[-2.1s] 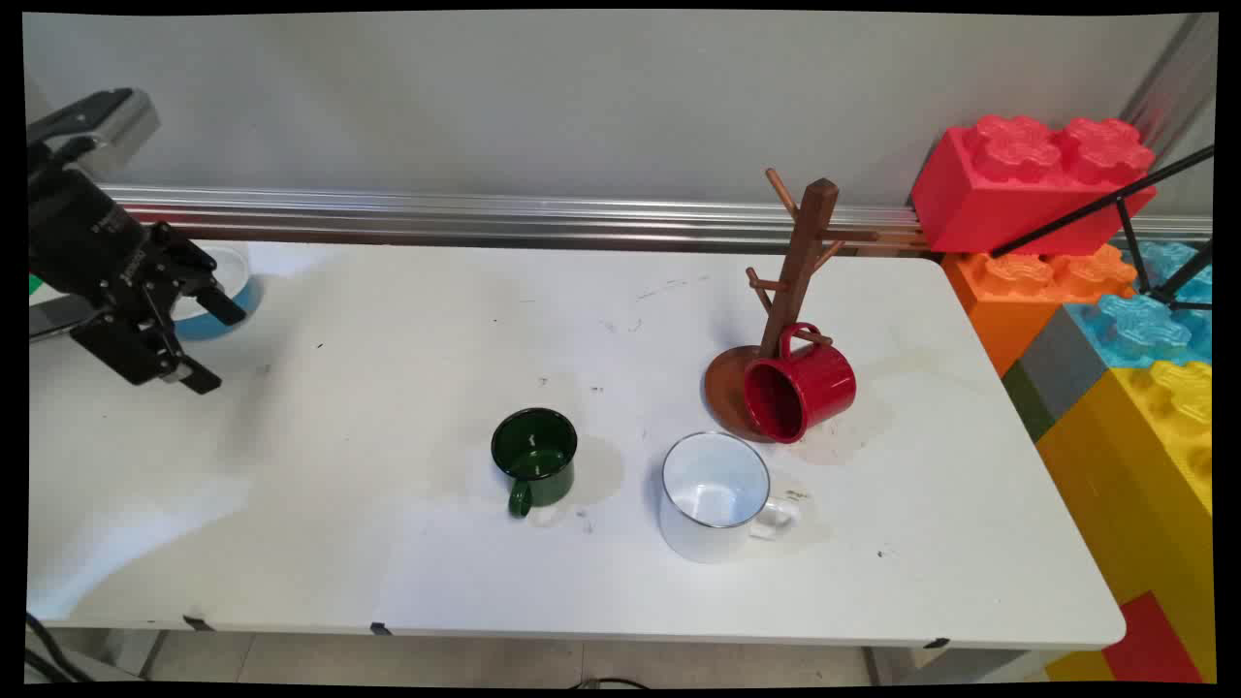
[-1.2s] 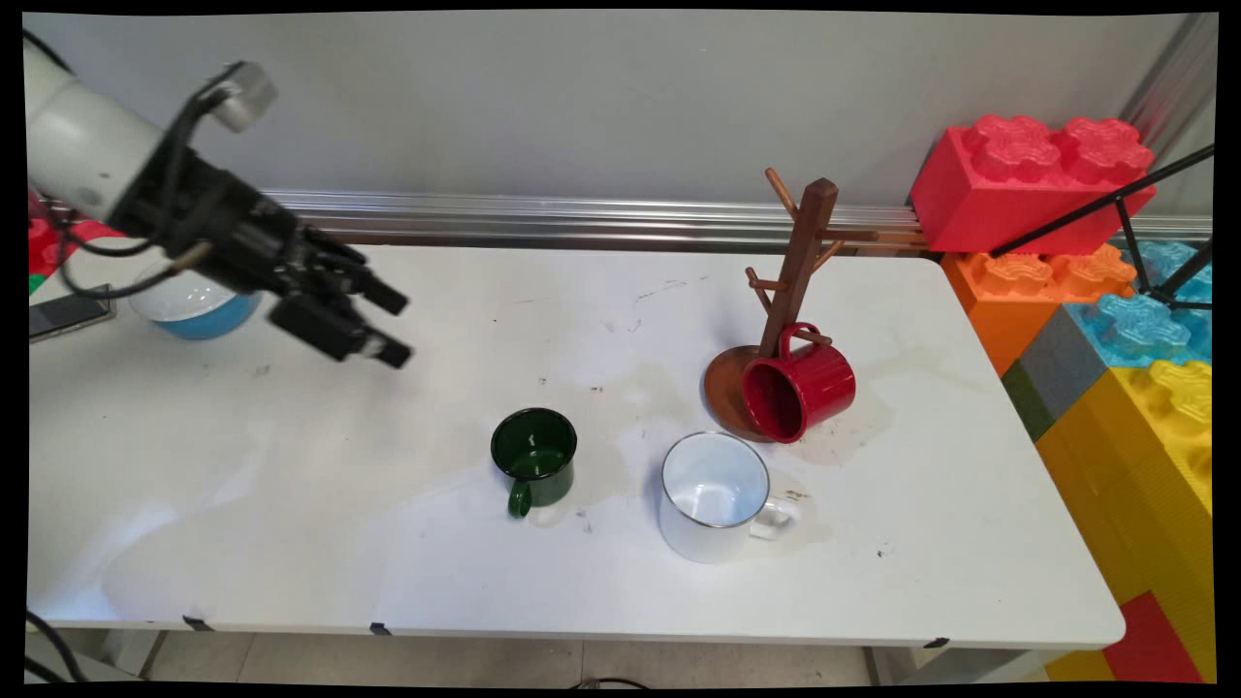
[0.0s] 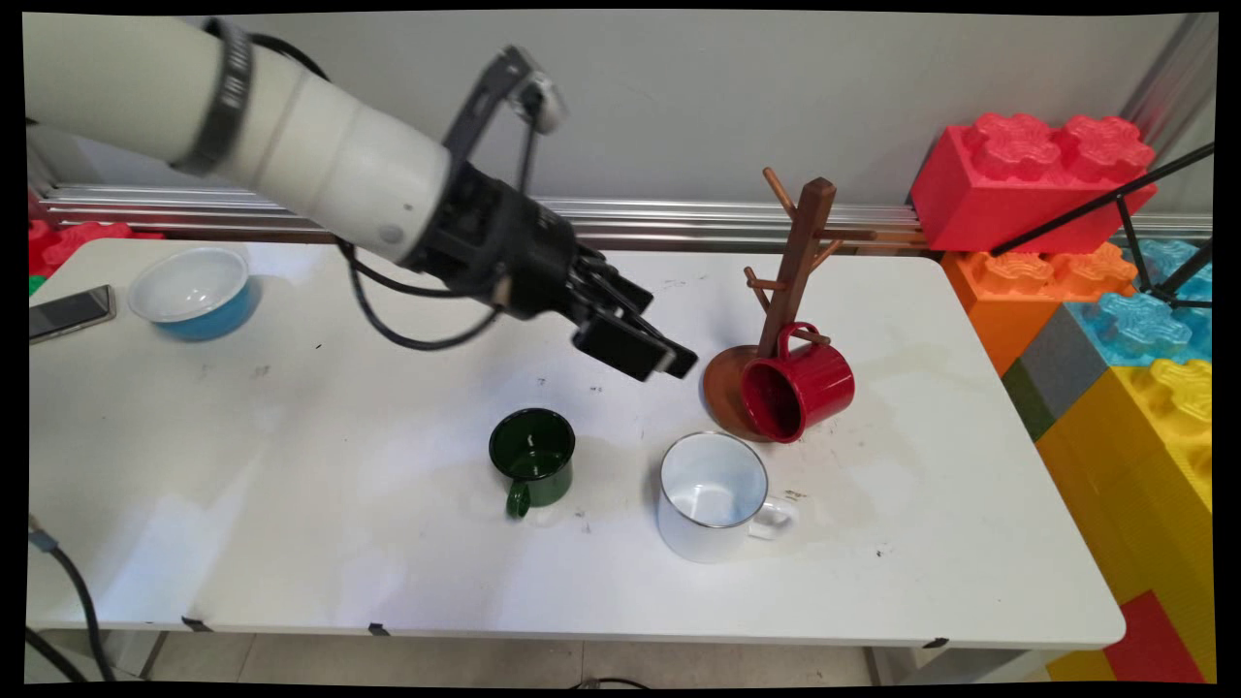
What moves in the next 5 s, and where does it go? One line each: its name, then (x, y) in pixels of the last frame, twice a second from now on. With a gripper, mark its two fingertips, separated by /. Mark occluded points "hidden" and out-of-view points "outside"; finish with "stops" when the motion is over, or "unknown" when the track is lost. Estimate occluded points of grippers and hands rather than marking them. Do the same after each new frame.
black robot gripper: (688, 364)/(646, 304) (717, 390)/(668, 343) (756, 398)/(710, 365) (780, 404)/(734, 376) (799, 411)/(751, 384) (818, 417)/(768, 392) (833, 419)/(780, 394) (847, 419)/(789, 394) (859, 418)/(798, 393) (868, 415)/(804, 391) (860, 410)/(817, 394)

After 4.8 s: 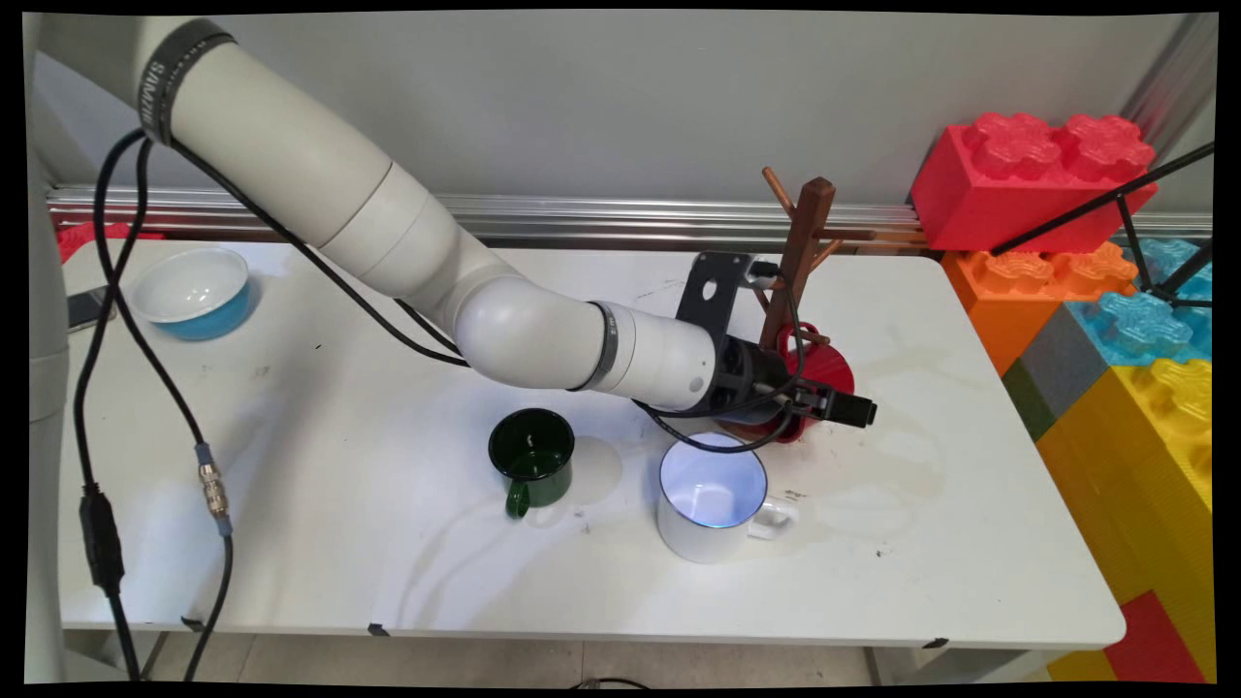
red mug: (799, 388) (804, 387) (814, 378) (830, 388) (845, 399) (862, 413) (881, 434) (871, 414) (862, 395) (800, 365) (720, 331)
black robot gripper: (871, 413)/(807, 390) (845, 407)/(829, 400) (832, 409)/(822, 403) (847, 413)/(837, 407) (862, 417)/(853, 412) (880, 424)/(870, 418) (902, 433)/(893, 427) (894, 412)/(885, 405) (885, 390)/(877, 382) (818, 363)/(811, 355) (731, 335)/(725, 326)

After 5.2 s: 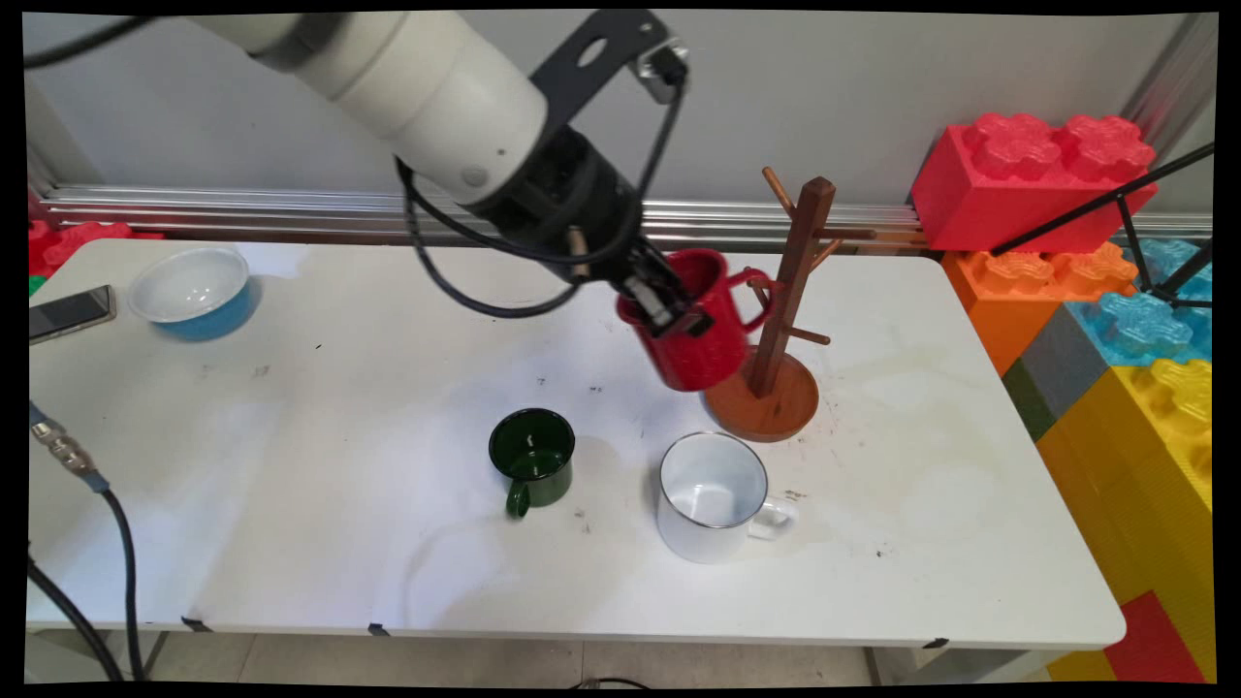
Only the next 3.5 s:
red mug: (688, 318) (639, 299) (589, 279) (551, 269) (563, 296) (575, 323) (583, 338) (591, 353)
black robot gripper: (696, 324)/(690, 314) (637, 309)/(634, 300) (578, 293)/(578, 285) (534, 287)/(536, 279) (548, 315)/(550, 307) (561, 342)/(563, 334) (573, 357)/(575, 349) (584, 370)/(586, 363)

